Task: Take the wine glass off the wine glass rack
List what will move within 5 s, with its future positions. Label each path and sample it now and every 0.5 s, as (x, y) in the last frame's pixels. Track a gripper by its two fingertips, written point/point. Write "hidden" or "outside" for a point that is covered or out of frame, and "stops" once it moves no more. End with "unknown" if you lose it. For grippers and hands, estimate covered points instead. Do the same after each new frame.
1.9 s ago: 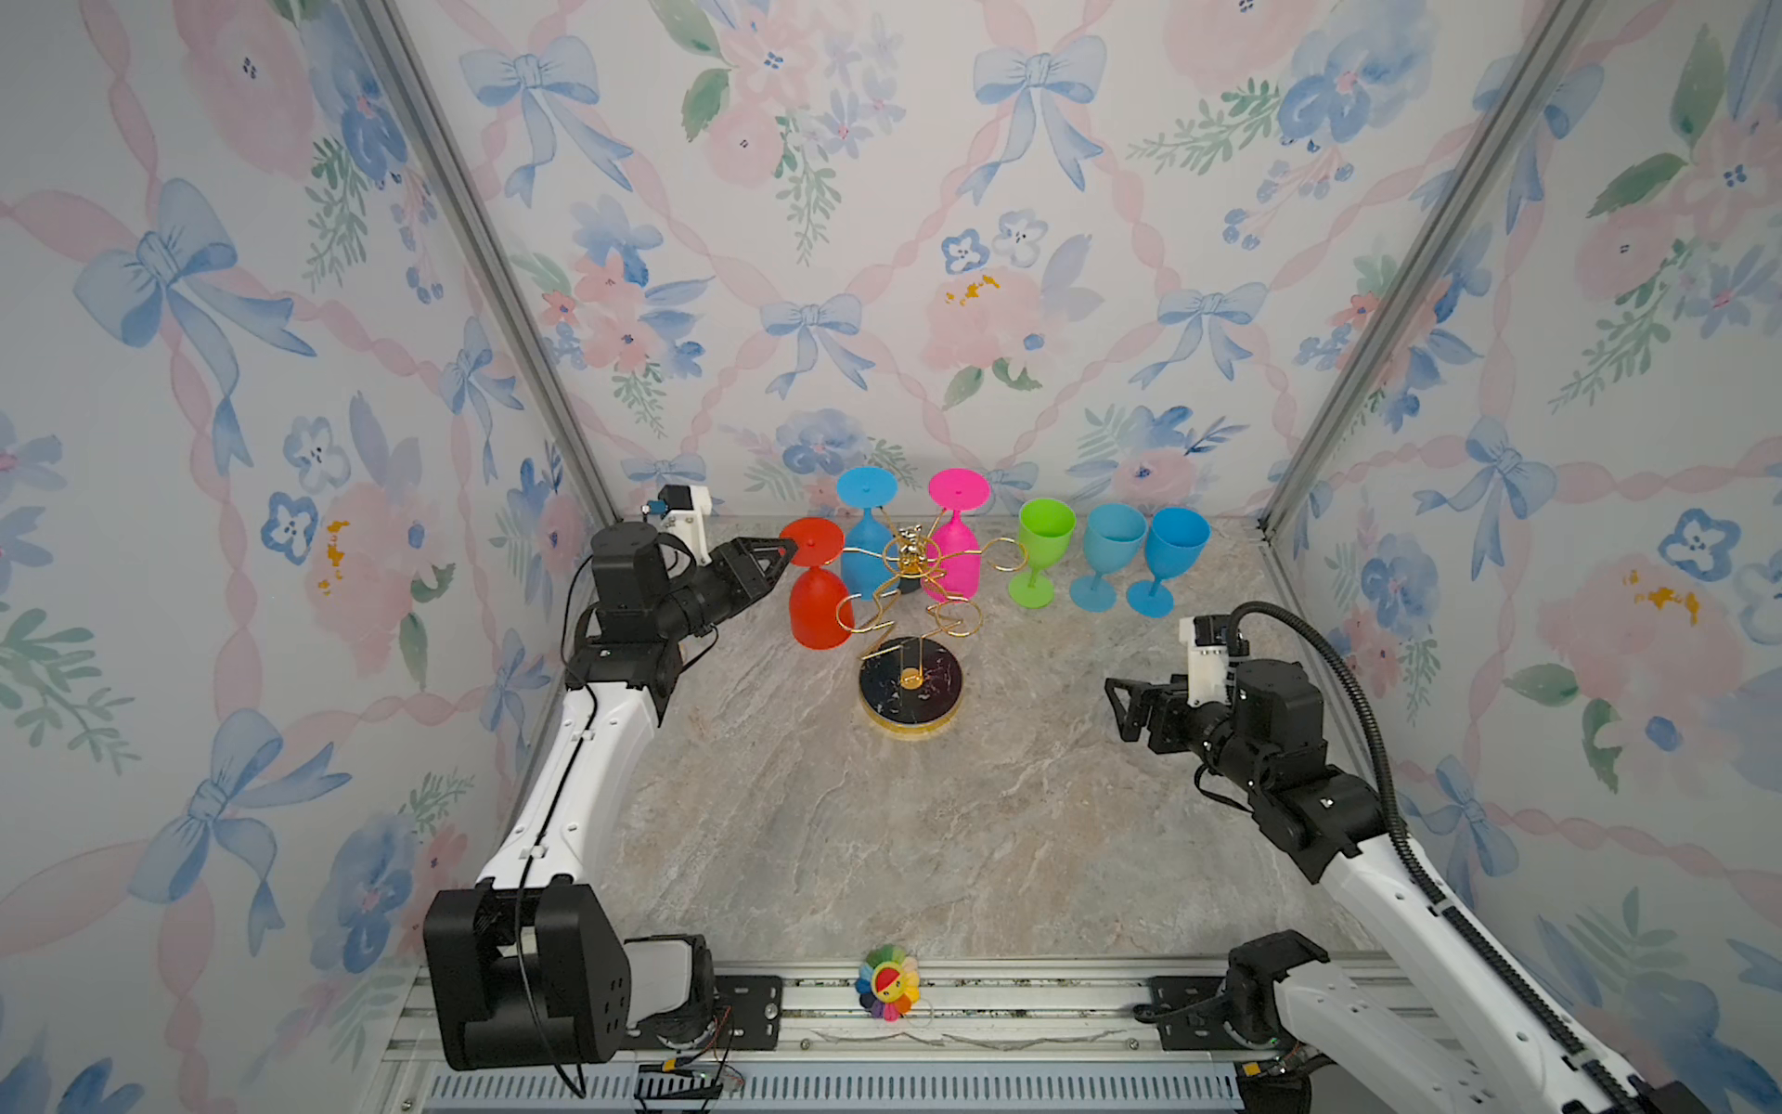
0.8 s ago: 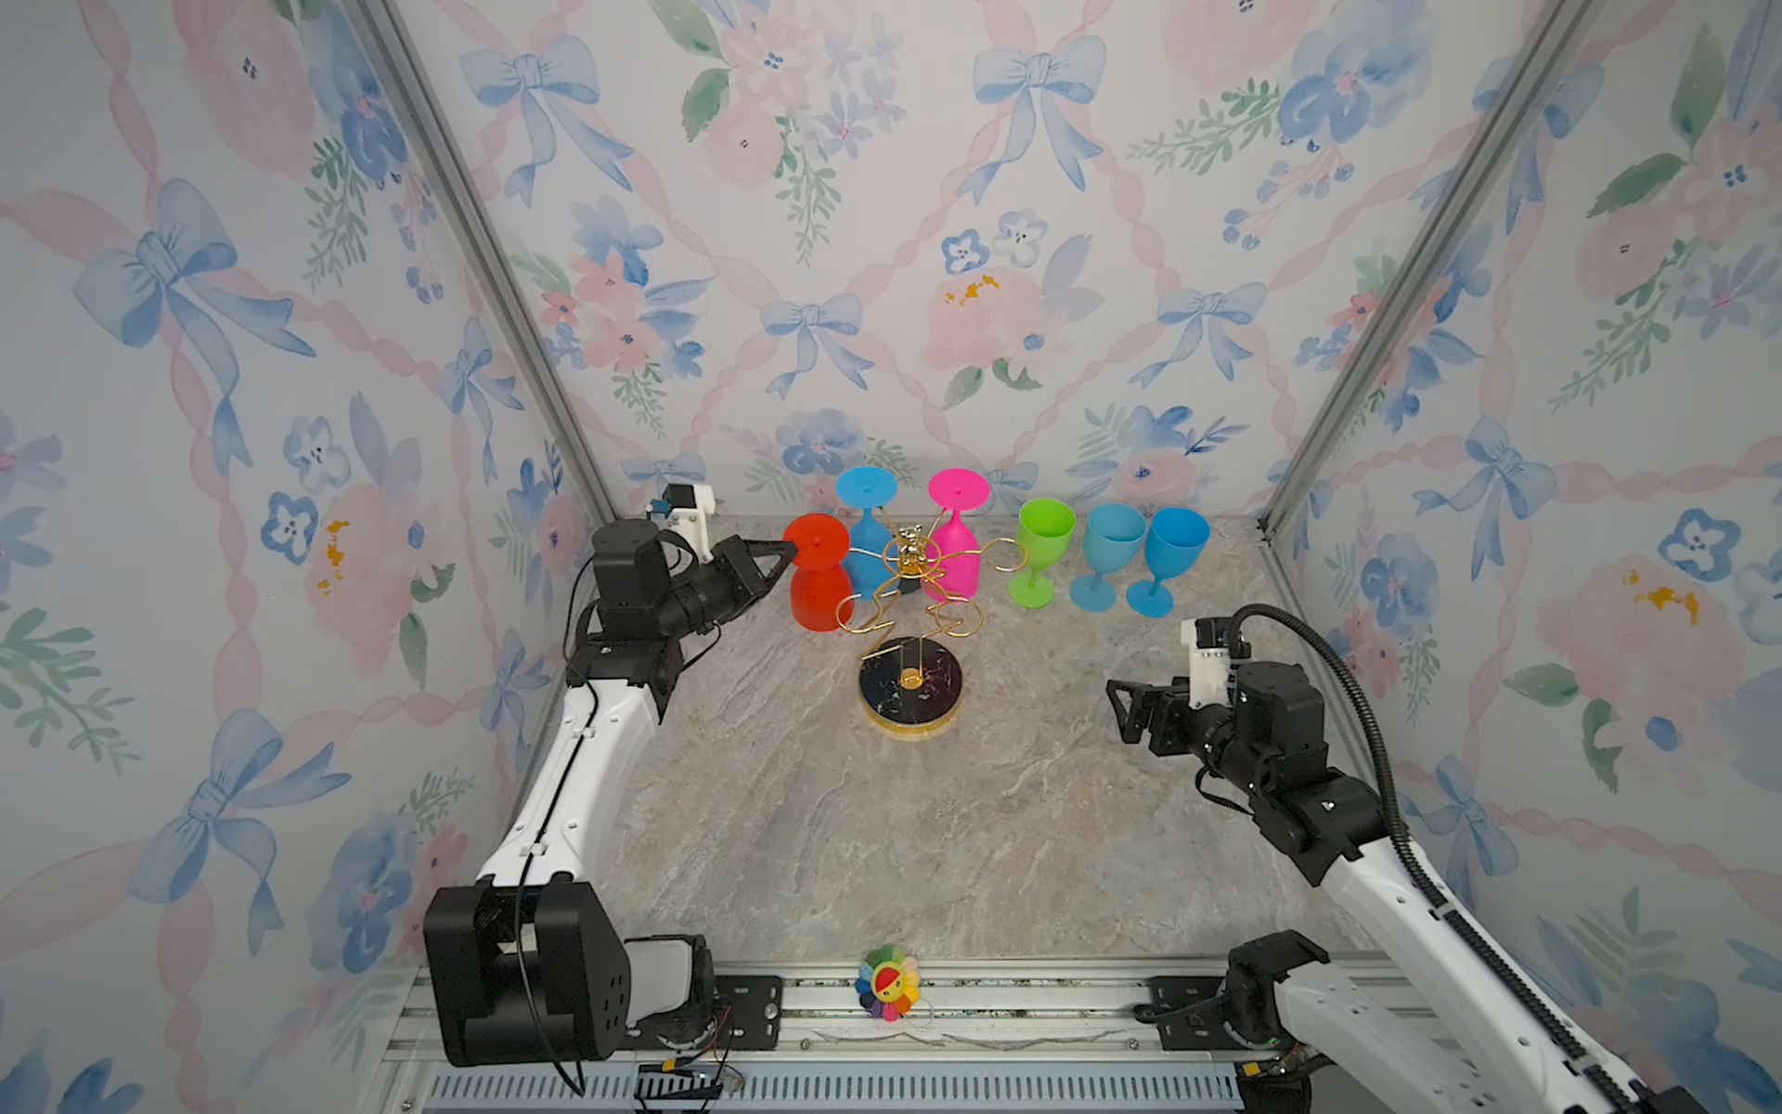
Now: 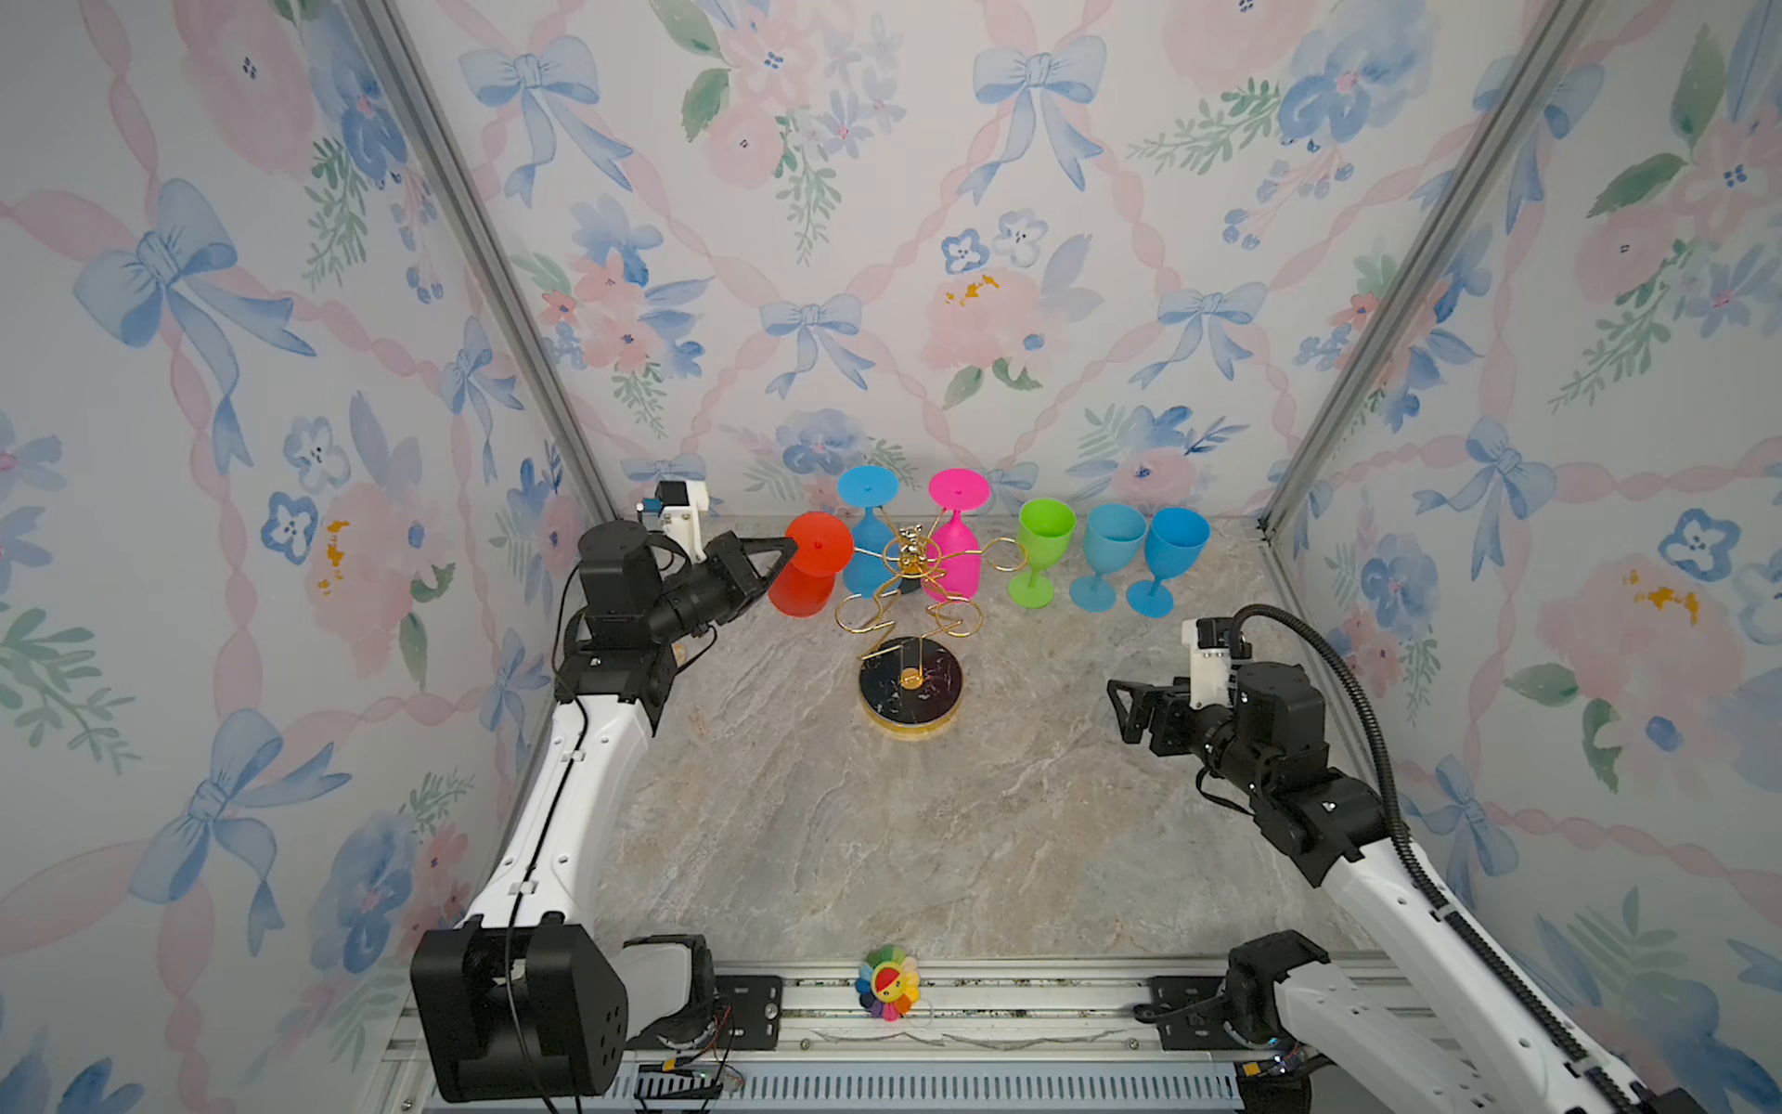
red wine glass: (807, 565) (819, 569) (827, 571) (829, 568) (827, 566) (821, 563) (811, 551) (761, 536) (719, 517) (773, 496) (951, 558)
robot's left gripper: (791, 546)/(792, 545) (796, 542)/(797, 541) (807, 543)/(808, 541) (816, 537)/(817, 535) (817, 537)/(818, 535) (818, 529)/(820, 527) (810, 519)/(812, 517) (775, 509)/(777, 508) (716, 502)/(719, 500) (791, 505)/(794, 506) (965, 611)/(968, 614)

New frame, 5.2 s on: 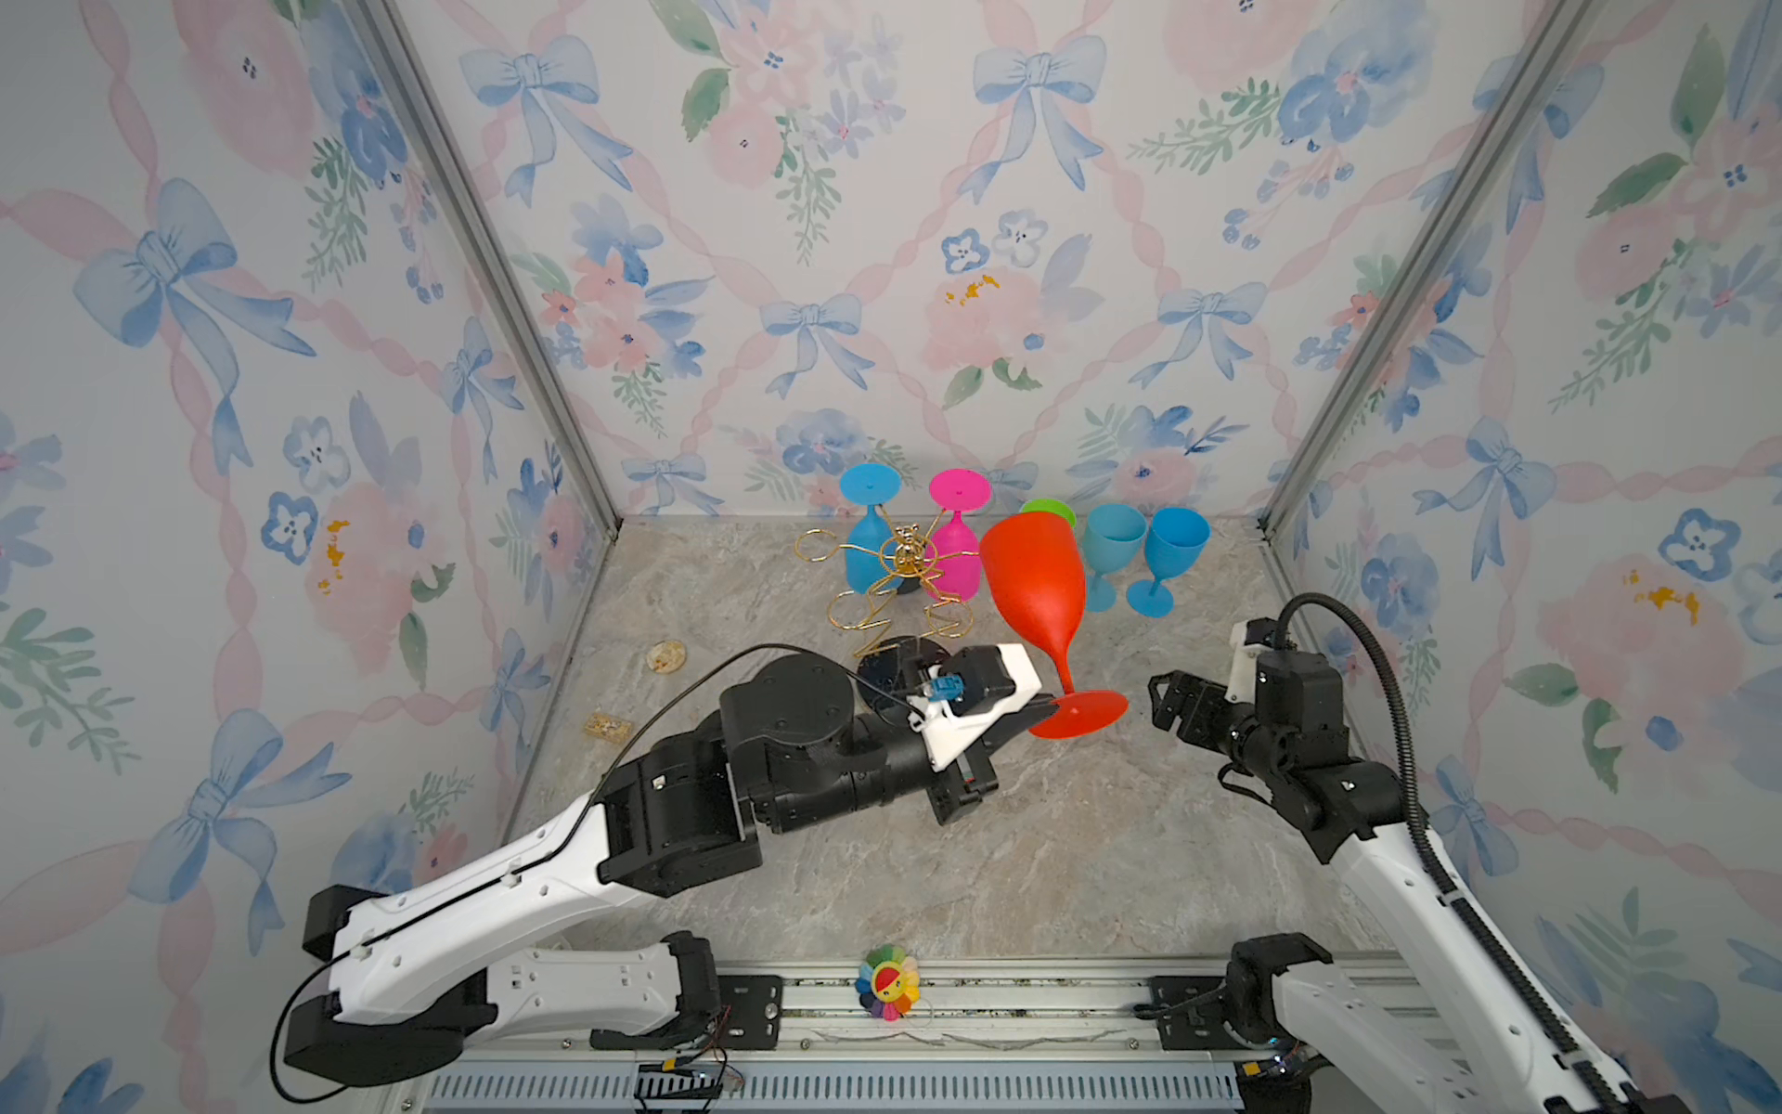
red wine glass: (1041, 604) (1077, 712) (1052, 728) (1031, 741) (1024, 746) (1012, 759) (1007, 764) (1002, 768) (1002, 766) (1005, 756) (1007, 746)
robot's left gripper: (1049, 701)/(1051, 705) (1084, 815)/(1085, 820) (1035, 834)/(1035, 837) (1007, 836)/(1007, 839) (992, 832)/(991, 833) (970, 834)/(969, 835) (950, 844)/(949, 846) (951, 845)/(949, 846) (951, 842)/(949, 843) (948, 839)/(946, 840) (960, 825)/(935, 846)
robot's right gripper: (1153, 682)/(1217, 703) (1187, 673)/(1249, 702) (1180, 656)/(1240, 685) (1156, 642)/(1206, 667) (1140, 635)/(1185, 654) (1077, 683)/(1116, 691) (1043, 719)/(1077, 719) (1037, 726)/(1066, 725) (1037, 735)/(1057, 734) stops

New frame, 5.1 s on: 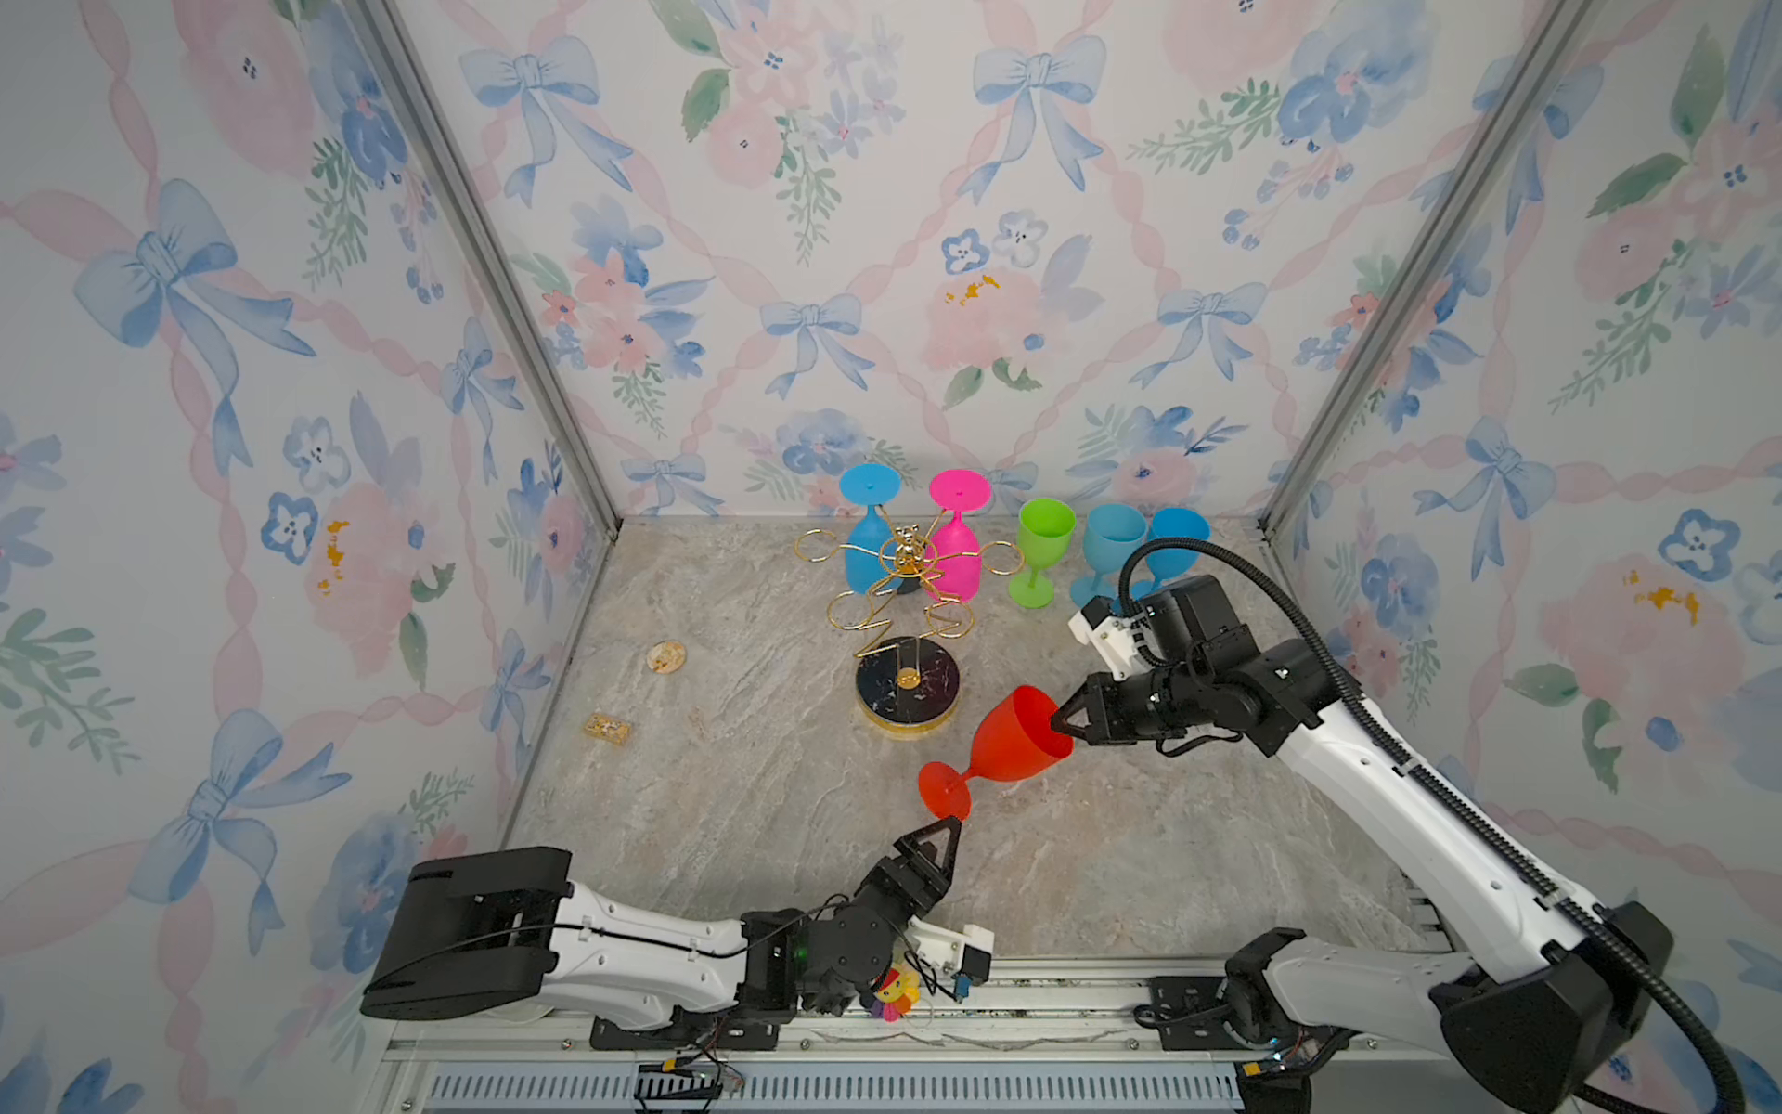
red wine glass: (1008, 744) (1083, 688) (1189, 646) (1242, 632) (1260, 588) (1244, 563) (1242, 557) stops
robot's left gripper: (958, 822)/(935, 845) (937, 778)/(941, 822) (894, 700)/(953, 762) (830, 694)/(906, 735) (770, 667)/(845, 683) (730, 649)/(804, 653) stops
robot's right gripper: (1054, 723)/(1055, 723) (1132, 679)/(1133, 679) (1236, 650)/(1238, 651) (1290, 638)/(1292, 639) (1309, 592)/(1310, 593) (1286, 567)/(1287, 568) (1287, 543)/(1288, 544) (1286, 553)/(1287, 554) (1271, 553)/(1272, 554) (1264, 554)/(1273, 560) (1250, 541)/(1271, 555)

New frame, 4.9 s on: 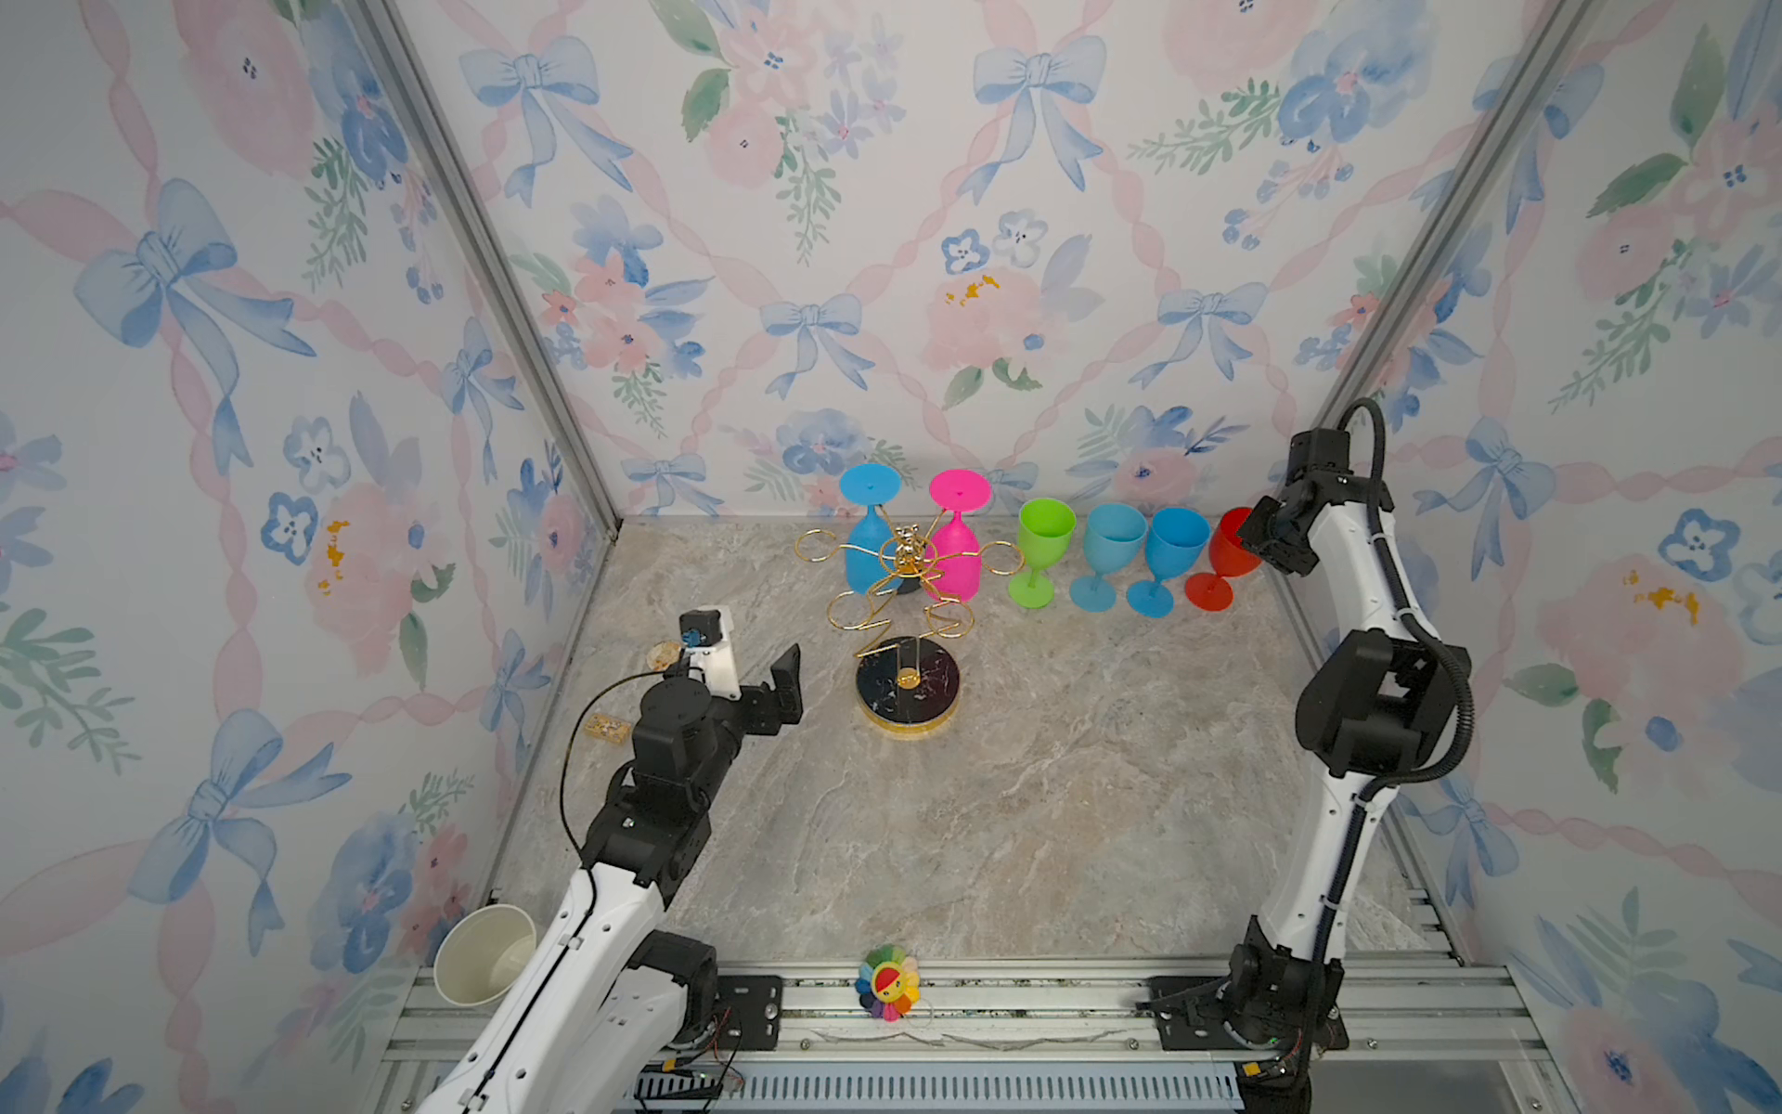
robot's right gripper: (1254, 544)/(1272, 556) (1249, 522)/(1283, 543) (1257, 510)/(1308, 541) (1199, 555)/(1255, 579) (1133, 631)/(1188, 639) (1108, 585)/(1143, 592) (1035, 508)/(1055, 522) (990, 480)/(1004, 497) (975, 476)/(986, 491) stops

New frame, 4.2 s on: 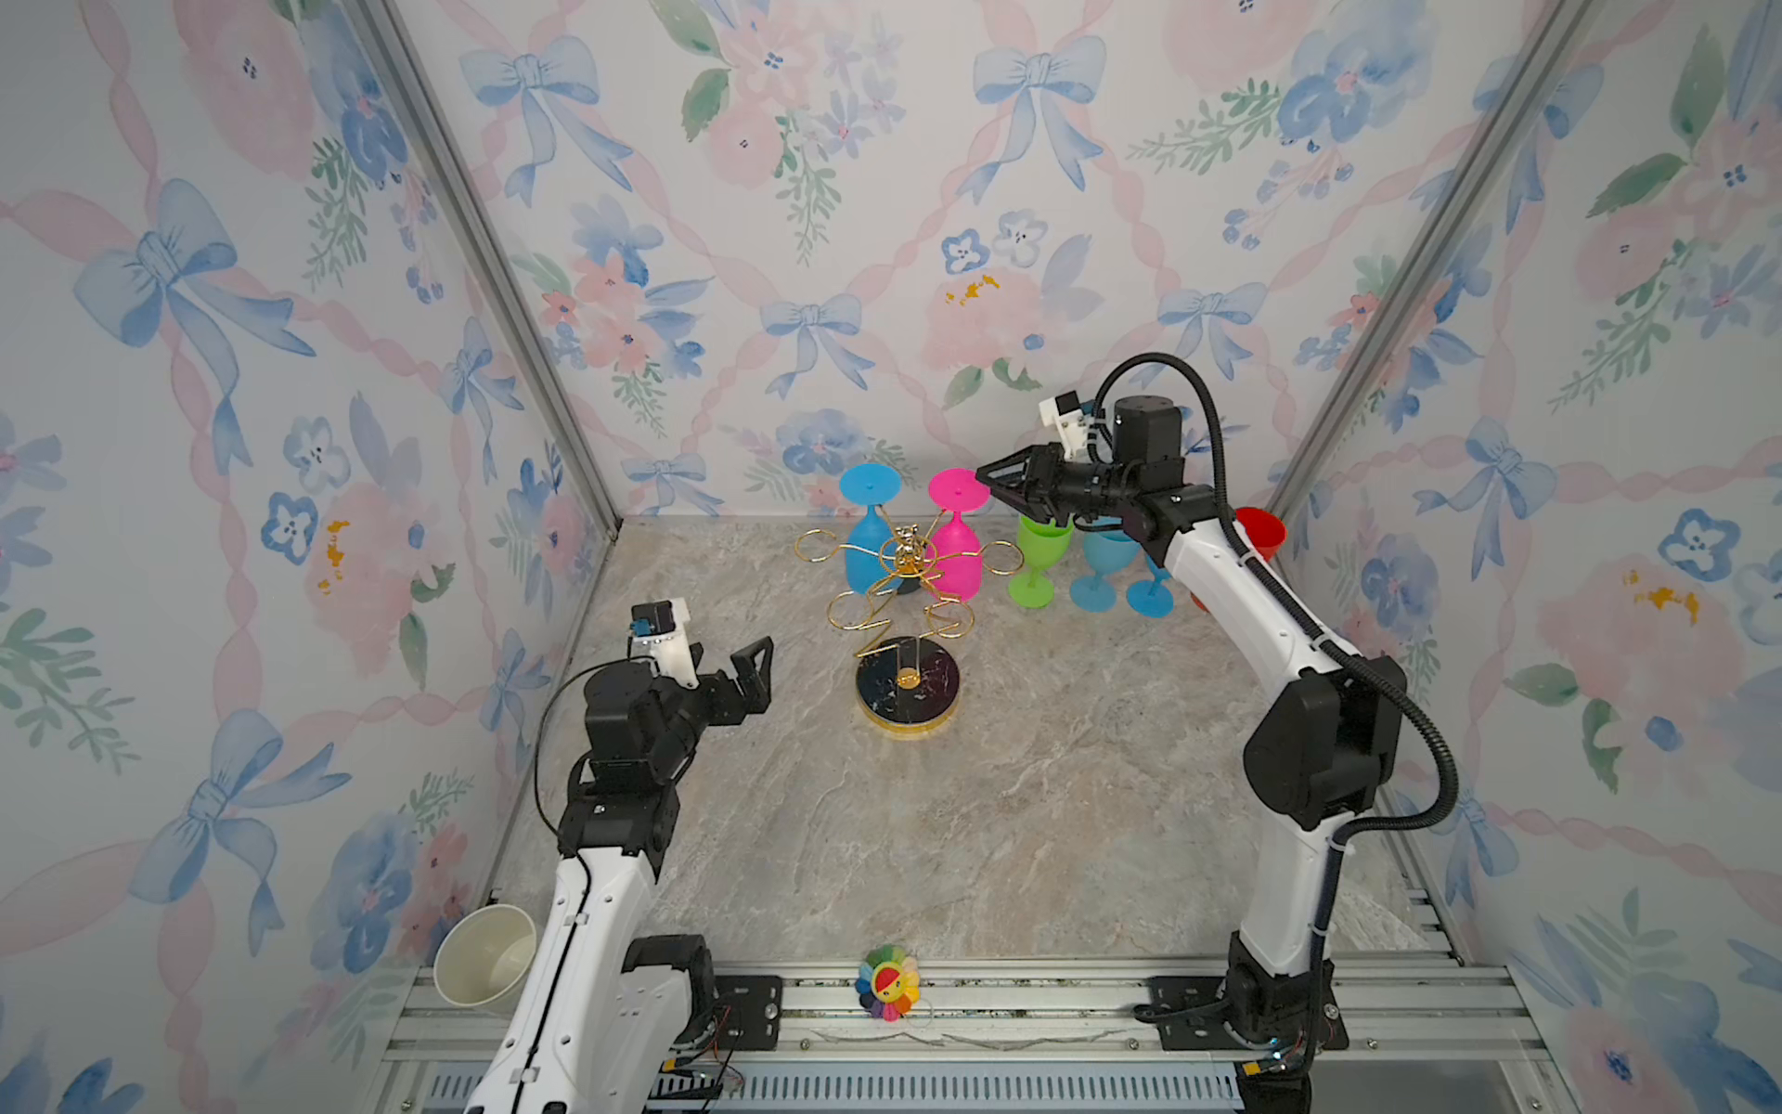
pink wine glass: (955, 538) (955, 538) (955, 538) (955, 538) (966, 526) (972, 518) (963, 521) (963, 535) (969, 535) (1011, 538) (1083, 535)
robot's right gripper: (977, 473)/(985, 485) (972, 472)/(981, 483) (969, 485)/(979, 496) (974, 483)/(981, 490) (979, 477)/(982, 480) (978, 473)/(980, 475) (969, 478)/(970, 479) (971, 492)/(972, 494) (983, 493)/(983, 494) (1028, 495)/(1029, 496) (1098, 503)/(1099, 504)

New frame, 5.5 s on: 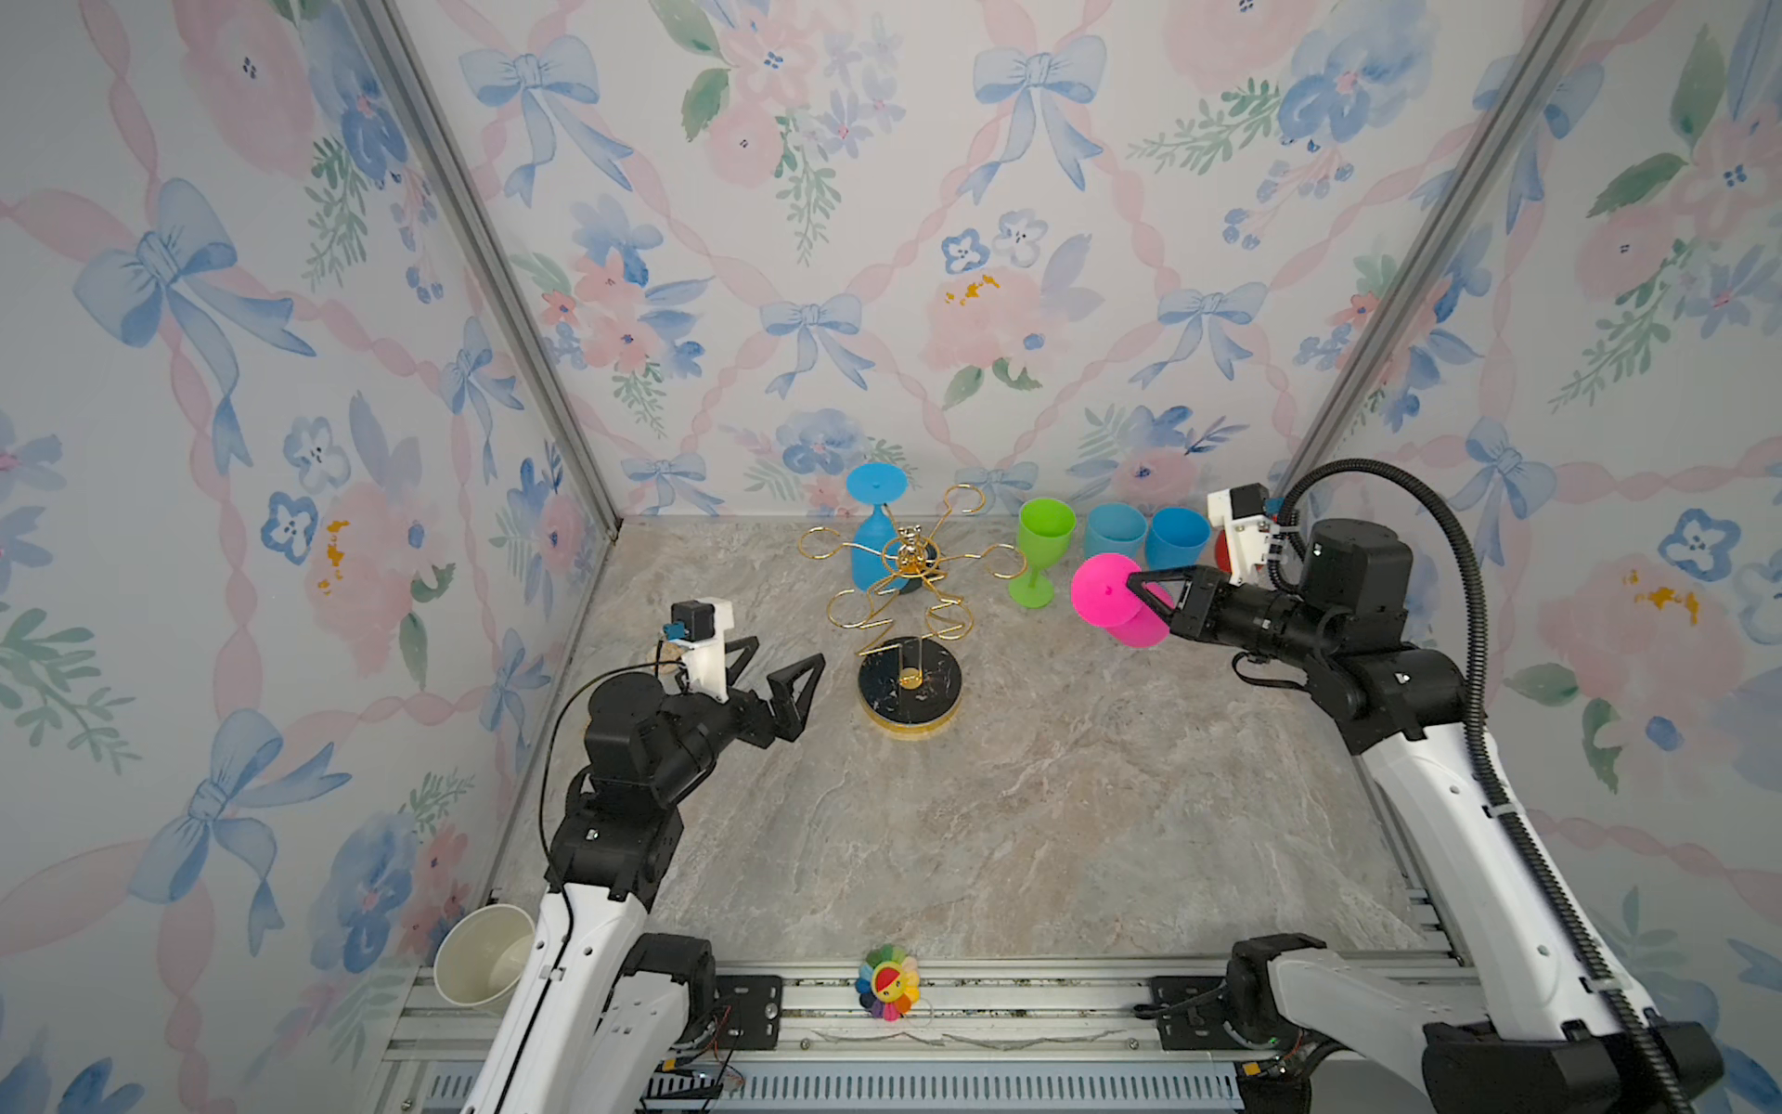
pink wine glass: (1119, 599) (1119, 644) (1110, 679) (1092, 691) (1080, 693) (1075, 696) (1064, 698) (1067, 722) (1061, 747) (1042, 758) (1033, 771)
robot's left gripper: (756, 642)/(819, 659) (887, 676)/(936, 728) (993, 699)/(1039, 749) (1038, 707)/(1070, 744) (1053, 718)/(1074, 742) (1063, 727)/(1070, 735) (1068, 735)/(1070, 737) (1071, 754)/(1072, 756) (1062, 806)/(1063, 809) (1025, 842)/(1025, 846) (1009, 864)/(1009, 868)
robot's right gripper: (1130, 580)/(1131, 580) (1135, 647)/(1137, 647) (1124, 685)/(1125, 685) (1106, 715)/(1106, 713) (1097, 717)/(1098, 715) (1099, 720)/(1099, 718) (1098, 721)/(1102, 712) (1096, 732)/(1115, 697) (1122, 688)/(1166, 662) (1143, 662)/(1193, 659) (1133, 664)/(1178, 662)

